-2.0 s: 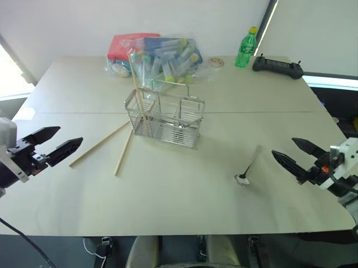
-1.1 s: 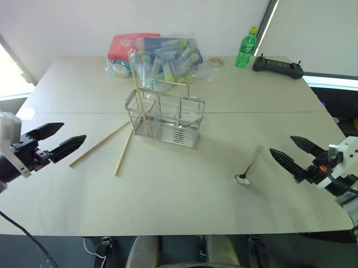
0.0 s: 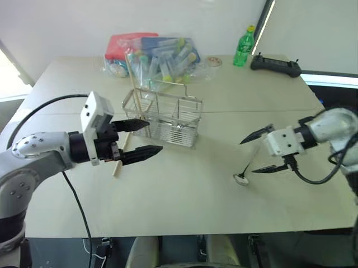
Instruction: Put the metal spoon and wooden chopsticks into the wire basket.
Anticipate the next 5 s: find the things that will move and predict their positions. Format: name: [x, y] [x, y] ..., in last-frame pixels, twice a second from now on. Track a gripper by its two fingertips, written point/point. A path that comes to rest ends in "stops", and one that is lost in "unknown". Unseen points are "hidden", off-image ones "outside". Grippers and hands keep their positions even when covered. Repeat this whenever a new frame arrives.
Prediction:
metal spoon: [248, 167] [248, 167] [244, 165] [244, 165] [247, 172] [228, 136] [205, 91] [185, 65] [195, 106] [178, 107] [173, 113]
left gripper: [149, 123]/[163, 147] [158, 137]/[167, 167] [159, 135]/[169, 166] [161, 131]/[171, 162] [161, 128]/[172, 159] [153, 119]/[165, 148] [144, 109]/[157, 137] [136, 100]/[149, 127] [135, 98]/[149, 126] [137, 94]/[150, 121] [90, 87]/[106, 109]
right gripper: [240, 143]/[252, 171] [229, 162]/[249, 183] [227, 157]/[246, 176] [237, 170]/[246, 177] [242, 178]/[244, 180] [225, 135]/[225, 137] [203, 81]/[202, 84] [186, 46]/[183, 49] [200, 66]/[182, 78] [228, 58]/[209, 72] [242, 118]/[237, 151]

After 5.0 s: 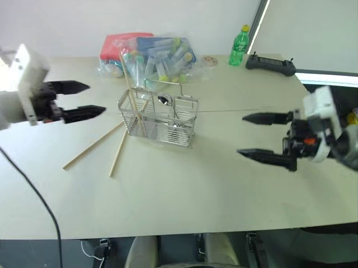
metal spoon: [173, 113] [182, 114] [181, 114] [185, 114] stops
wooden chopstick: [95, 145] [102, 141] [101, 142] [105, 140] [104, 140] [99, 134] [89, 27] [134, 50] [150, 83] [155, 89] [154, 89]
wooden chopstick: [119, 152] [126, 150] [125, 150] [128, 149] stops
left gripper: [90, 87]/[106, 109] [91, 106]/[104, 124] [108, 118]/[119, 135] [114, 118]/[125, 132] [123, 123]/[126, 127] [117, 118]/[120, 120] outside [125, 2]/[135, 2] [135, 6]/[159, 7] [103, 23]/[112, 26] [118, 99]/[124, 103]
right gripper: [242, 118]/[237, 151] [233, 125]/[222, 153] [229, 140]/[218, 171] [229, 156]/[219, 189] [232, 156]/[221, 189] [232, 152]/[222, 185] [228, 156]/[219, 188] [228, 150]/[218, 182] [228, 151]/[218, 181] [226, 153]/[215, 182] [221, 154]/[209, 182]

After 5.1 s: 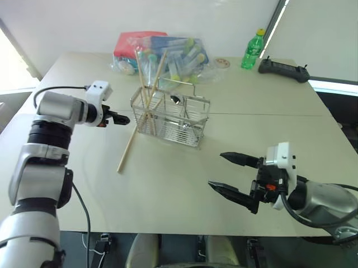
wooden chopstick: [128, 149] [128, 149] [128, 149] [128, 148] [129, 148] [127, 147] [115, 145] [107, 131] [90, 68] [121, 45] [151, 71]
left gripper: [124, 117]/[130, 121] [129, 120]/[133, 125] [132, 117]/[136, 122] [132, 118]/[137, 122] [131, 119]/[137, 123] [131, 119]/[137, 123] [131, 117]/[134, 120] [115, 100]/[118, 102] [78, 28]/[82, 29] [111, 0]/[116, 0] [146, 0]/[156, 1]
right gripper: [220, 154]/[208, 182] [220, 159]/[207, 186] [222, 157]/[208, 184] [222, 157]/[208, 185] [222, 158]/[208, 185] [222, 158]/[209, 186] [223, 157]/[209, 184] [222, 153]/[209, 181] [223, 149]/[211, 178] [223, 149]/[211, 177] [227, 149]/[213, 176]

